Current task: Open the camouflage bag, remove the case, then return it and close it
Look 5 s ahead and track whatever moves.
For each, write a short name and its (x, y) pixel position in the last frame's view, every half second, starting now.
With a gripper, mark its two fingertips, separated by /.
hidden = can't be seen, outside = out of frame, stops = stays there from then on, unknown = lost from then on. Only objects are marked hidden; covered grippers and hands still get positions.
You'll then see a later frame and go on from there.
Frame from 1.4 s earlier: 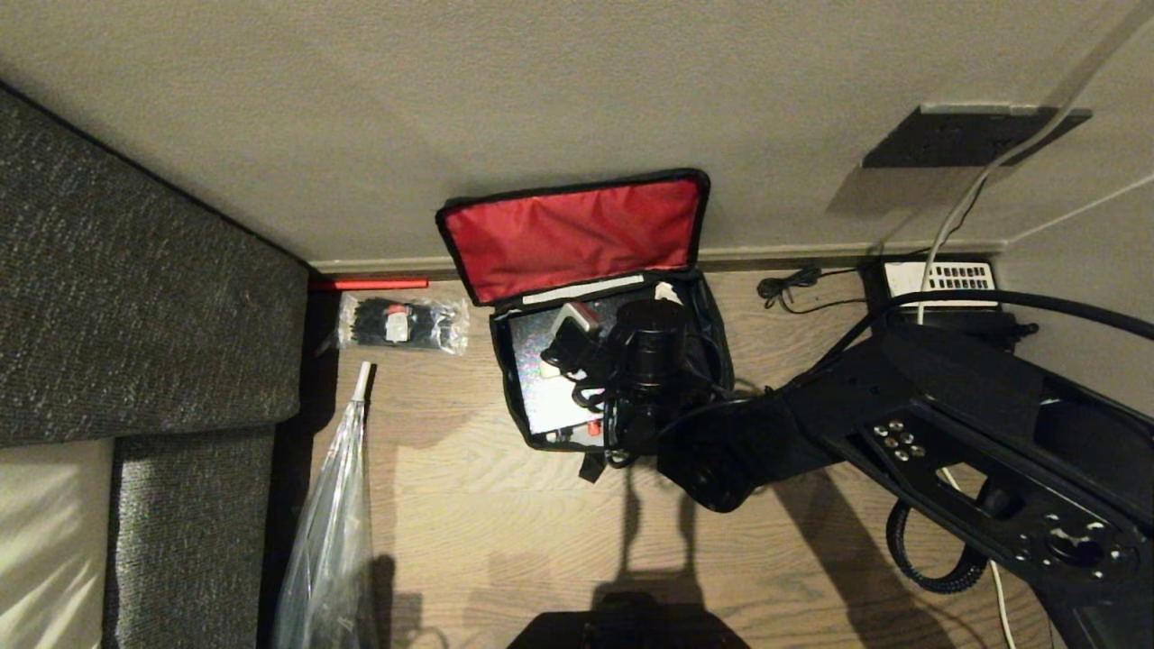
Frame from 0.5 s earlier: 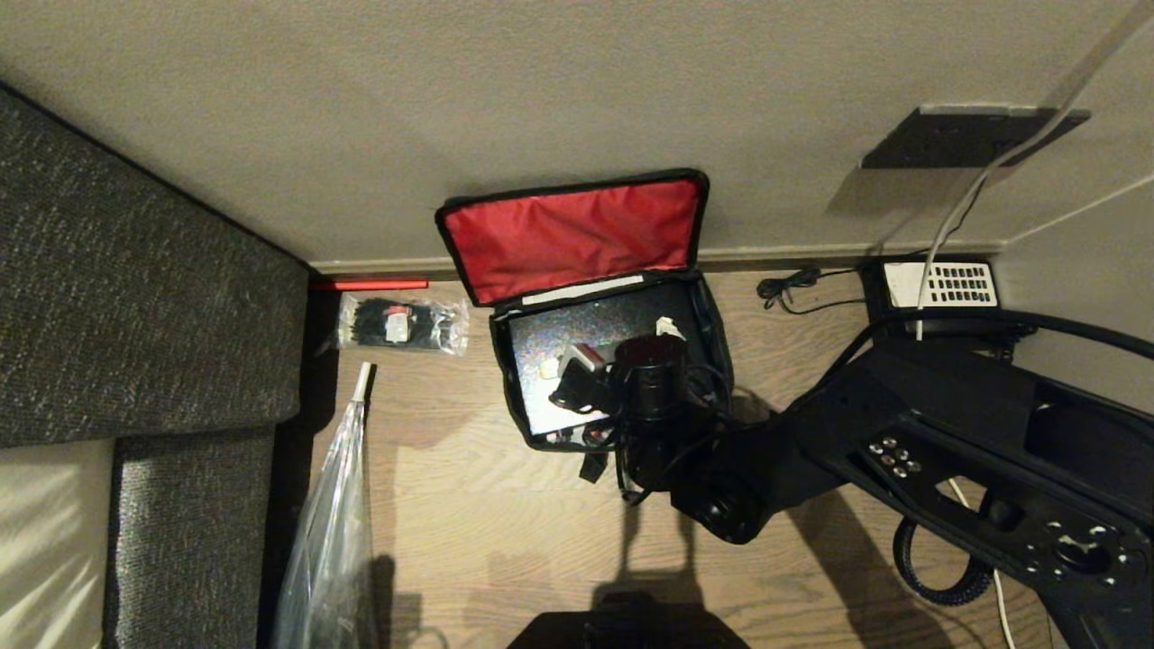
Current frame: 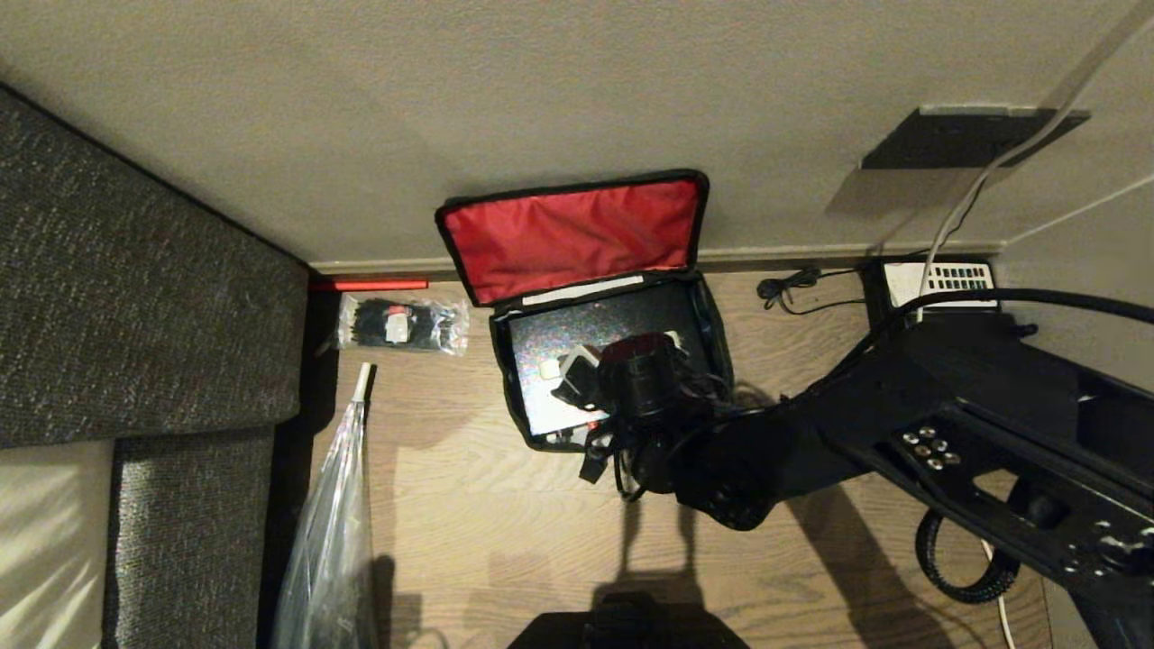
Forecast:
robot's right gripper: (613, 400)/(657, 338) (636, 392)/(700, 332) (682, 343)/(752, 340) (720, 323)/(777, 335) (749, 340)/(755, 342) (723, 359)/(725, 360) (696, 376)/(698, 376) (692, 406)/(693, 407) (687, 413)/(688, 413) (713, 429)/(715, 429) (746, 451)/(764, 438)

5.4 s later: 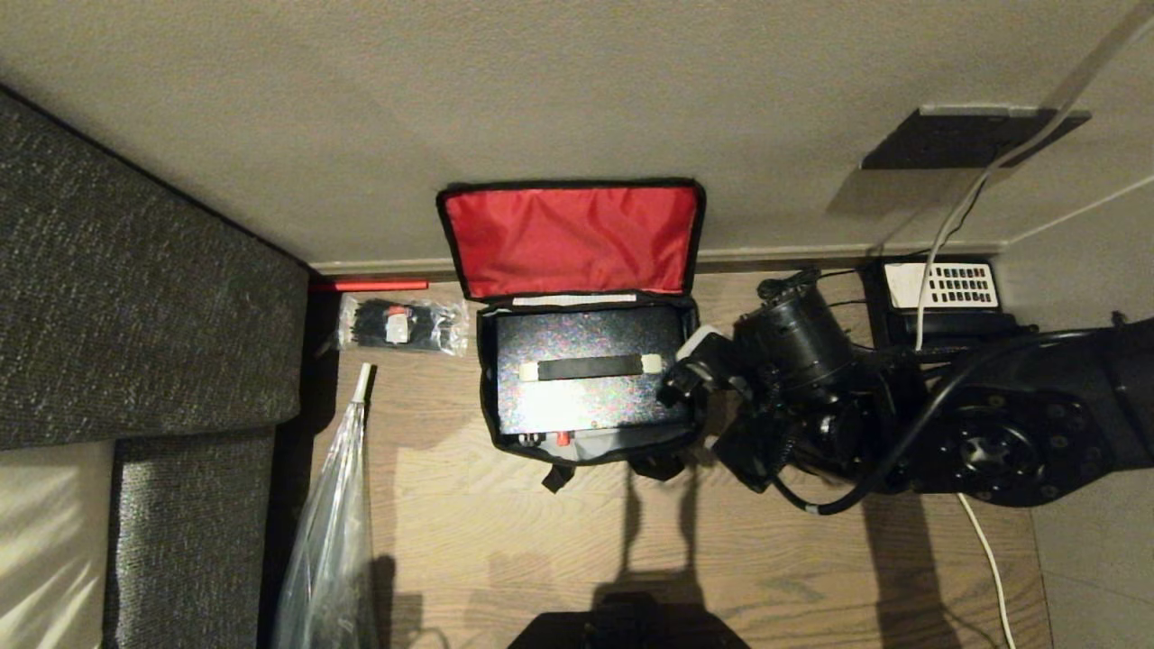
robot's right gripper: (704, 438)/(745, 390) (634, 418)/(668, 344) (602, 366)/(596, 289) (610, 363)/(604, 289) (598, 378)/(589, 309) (585, 357)/(583, 290) (595, 370)/(600, 303) (585, 384)/(605, 315) (576, 392)/(588, 324) (572, 367)/(576, 303) (583, 361)/(584, 299)

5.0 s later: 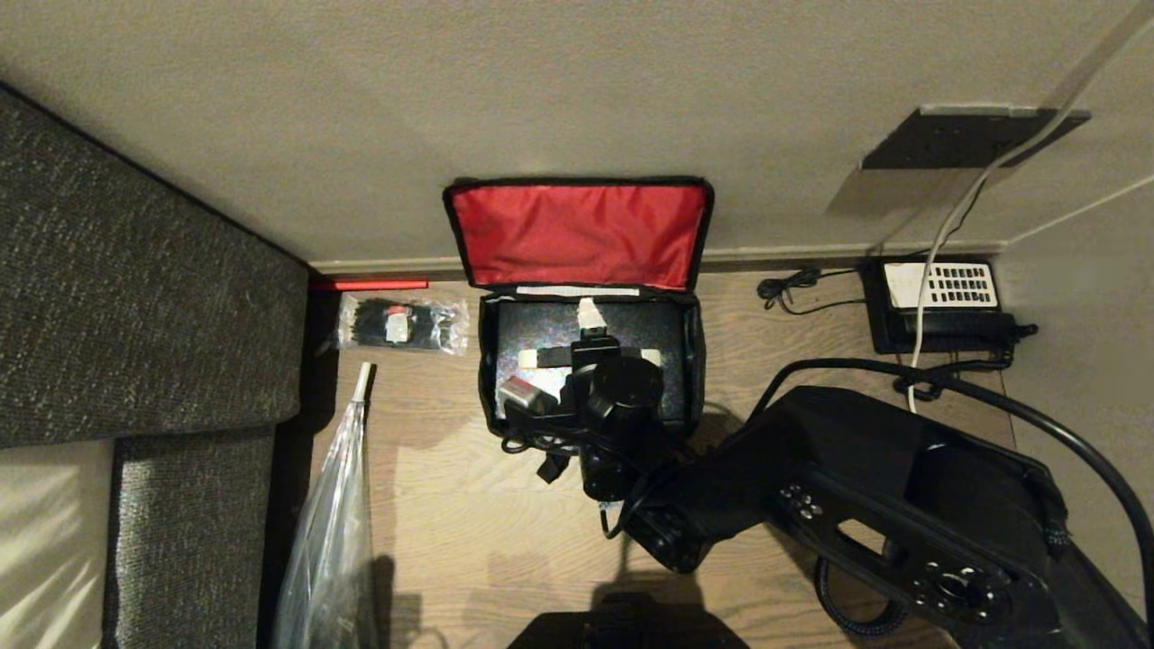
black case with handle: (591, 364) (591, 361) (592, 358) (594, 354) (595, 350) (595, 349) (595, 348) (595, 346) (594, 337) (595, 331) (595, 322)
robot's right gripper: (583, 361)/(584, 299) (593, 351)/(596, 289) (602, 344)/(609, 284) (606, 341)/(619, 284) (600, 327)/(617, 272) (602, 328)/(610, 295) (602, 313)/(604, 309) (596, 309)/(598, 305) (589, 281)/(591, 276) (589, 275)/(592, 269) (596, 263)/(599, 256)

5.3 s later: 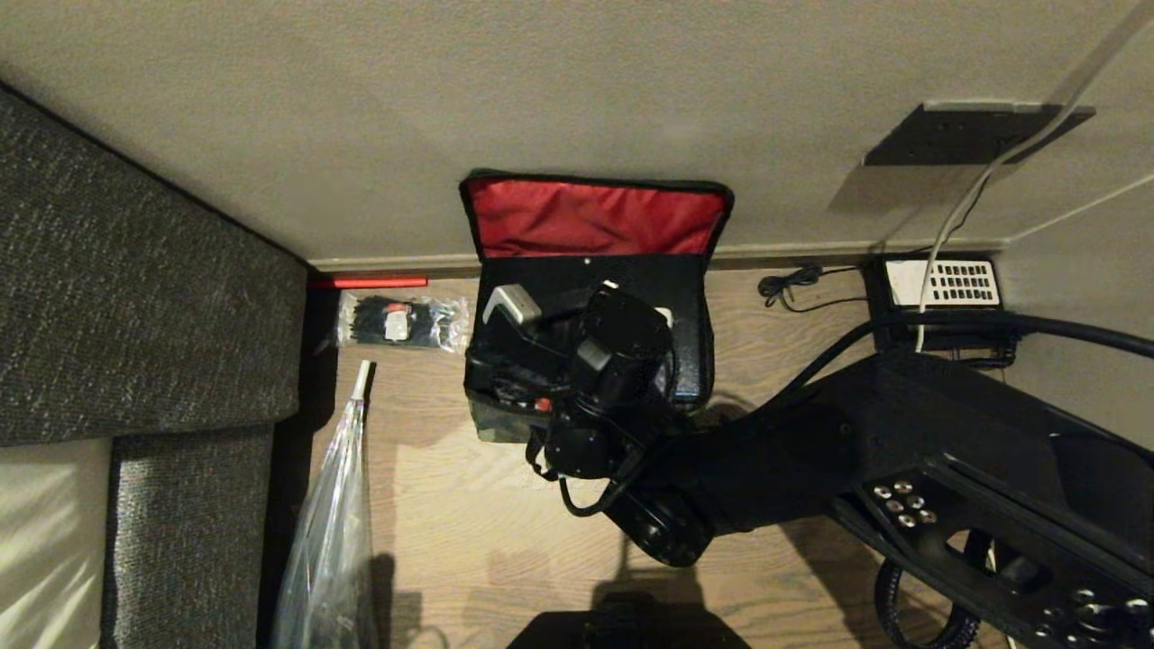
black case with handle: (590, 339) (573, 352) (568, 349) (564, 329) (576, 325) (593, 326) (618, 329) (701, 329) (766, 367) (829, 408) (849, 451)
robot's right gripper: (584, 282)/(588, 277) (568, 311)/(573, 306) (562, 308)/(568, 303) (565, 272)/(571, 266) (576, 268)/(582, 262) (598, 256)/(605, 249) (650, 275)/(657, 267) (756, 280)/(765, 272) (958, 328)/(969, 320) (1022, 386)/(1033, 381) (934, 426)/(943, 422)

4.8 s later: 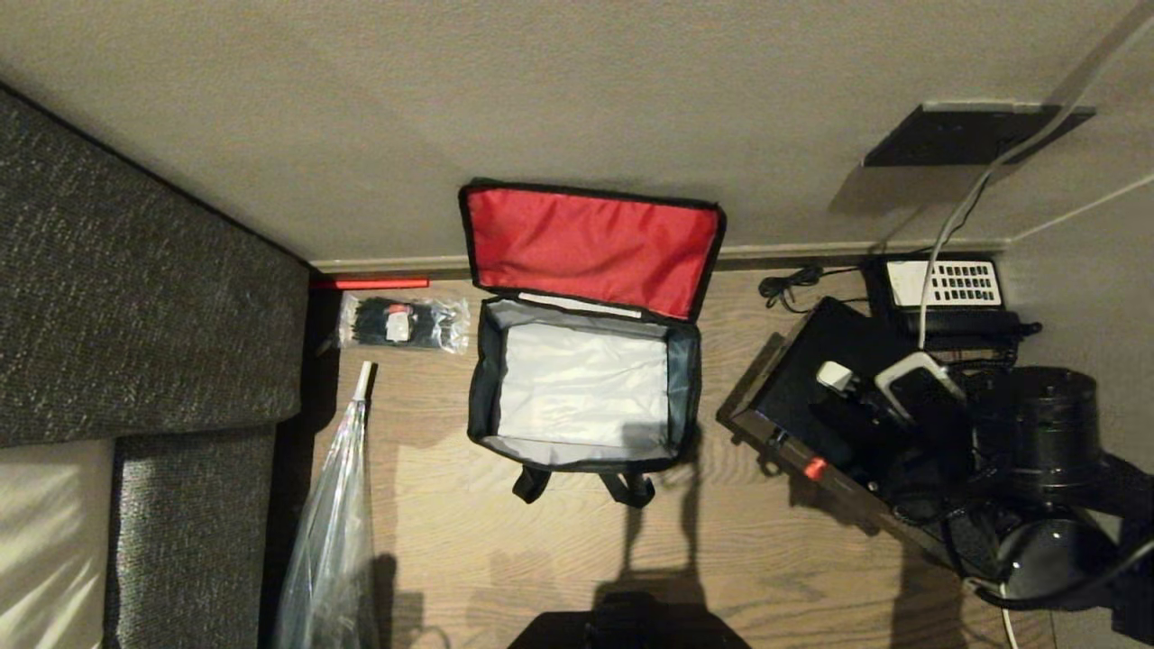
black case with handle: (867, 433) (847, 450) stops
robot's right gripper: (965, 416)/(974, 412) (915, 428)/(922, 424) (890, 439)/(921, 424) (882, 456)/(947, 420) (1066, 467)/(1069, 466) outside outside outside stops

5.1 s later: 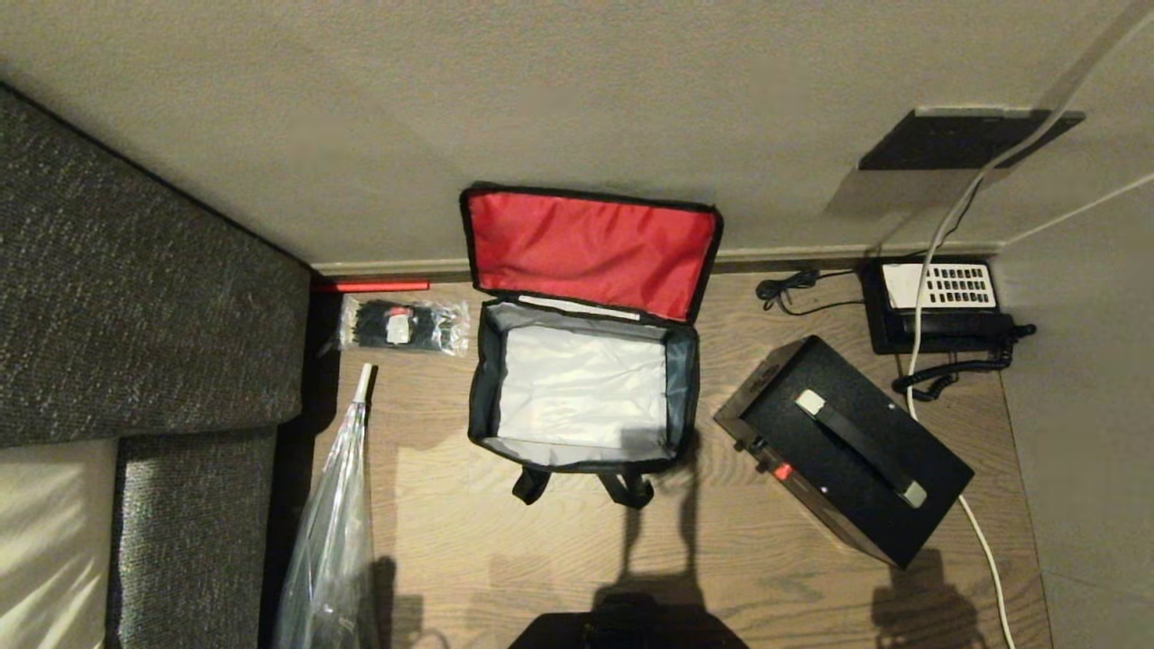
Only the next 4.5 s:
camouflage bag with red-lined lid: (590, 335) (588, 360) (587, 373) (585, 349) stops
black case with handle: (844, 449) (833, 465) (827, 474) (817, 445) stops

